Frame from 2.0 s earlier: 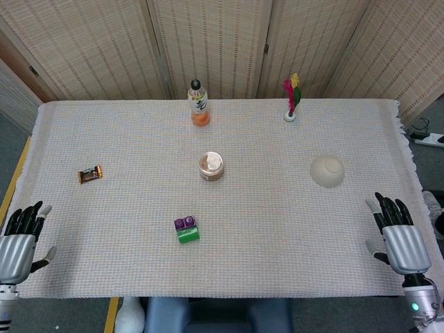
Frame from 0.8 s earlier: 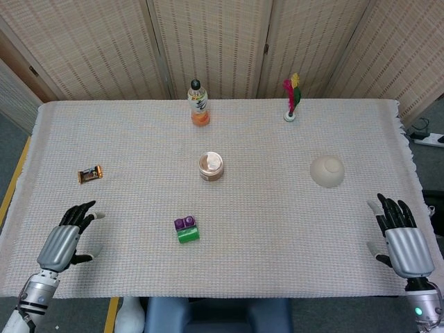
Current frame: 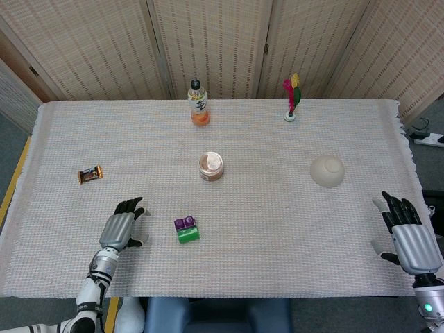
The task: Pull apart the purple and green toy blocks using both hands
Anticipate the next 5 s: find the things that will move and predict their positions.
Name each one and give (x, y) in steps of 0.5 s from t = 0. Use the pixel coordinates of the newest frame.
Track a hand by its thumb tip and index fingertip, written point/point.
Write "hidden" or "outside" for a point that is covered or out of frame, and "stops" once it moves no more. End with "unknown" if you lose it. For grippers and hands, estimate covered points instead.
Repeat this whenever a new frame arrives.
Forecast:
purple toy block: (185, 223) (185, 223) (185, 223) (185, 223) (184, 222) (181, 220) (182, 212) (185, 206) (190, 206) (196, 209) (200, 214)
green toy block: (187, 233) (187, 233) (187, 233) (188, 233) (186, 232) (185, 229) (189, 222) (193, 216) (198, 217) (203, 219) (206, 225)
left robot hand: (148, 235)/(150, 214) (162, 234)/(163, 214) (175, 233)/(175, 213) (181, 232)/(180, 214) (180, 231)/(178, 217) (178, 228)/(176, 215) (179, 221)/(178, 207) (182, 216)/(180, 201) (187, 217)/(185, 201) (193, 219)/(192, 204) (196, 224)/(195, 208)
right robot hand: (372, 241)/(373, 198) (374, 240)/(375, 198) (380, 237)/(385, 195) (386, 234)/(393, 191) (385, 235)/(390, 192) (360, 236)/(361, 192) (309, 235)/(303, 192) (264, 233)/(255, 191) (241, 231)/(230, 192) (230, 232)/(219, 199) (222, 235)/(212, 202)

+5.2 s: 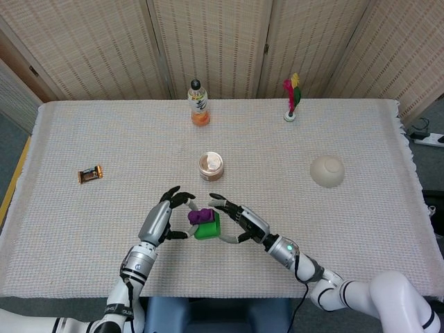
purple toy block: (201, 216) (205, 215) (208, 212) (210, 214) (208, 204) (186, 205) (176, 216) (176, 219) (177, 215) (177, 210) (177, 210)
green toy block: (207, 227) (207, 225) (209, 223) (210, 224) (216, 221) (232, 218) (271, 217) (281, 218) (270, 209) (256, 196) (259, 197)
left robot hand: (197, 226)/(197, 210) (201, 223)/(201, 208) (205, 221)/(204, 205) (207, 223)/(206, 207) (205, 213)/(203, 198) (182, 212)/(181, 198) (172, 223)/(172, 211) (171, 225)/(171, 213) (166, 222)/(167, 199) (160, 218)/(162, 182) (95, 230)/(95, 194)
right robot hand: (219, 237)/(209, 204) (217, 237)/(207, 204) (216, 236)/(206, 203) (214, 237)/(209, 205) (220, 234)/(218, 204) (238, 232)/(230, 205) (278, 229)/(266, 205) (288, 229)/(276, 207) (293, 228)/(281, 198) (298, 226)/(287, 186) (357, 237)/(356, 196)

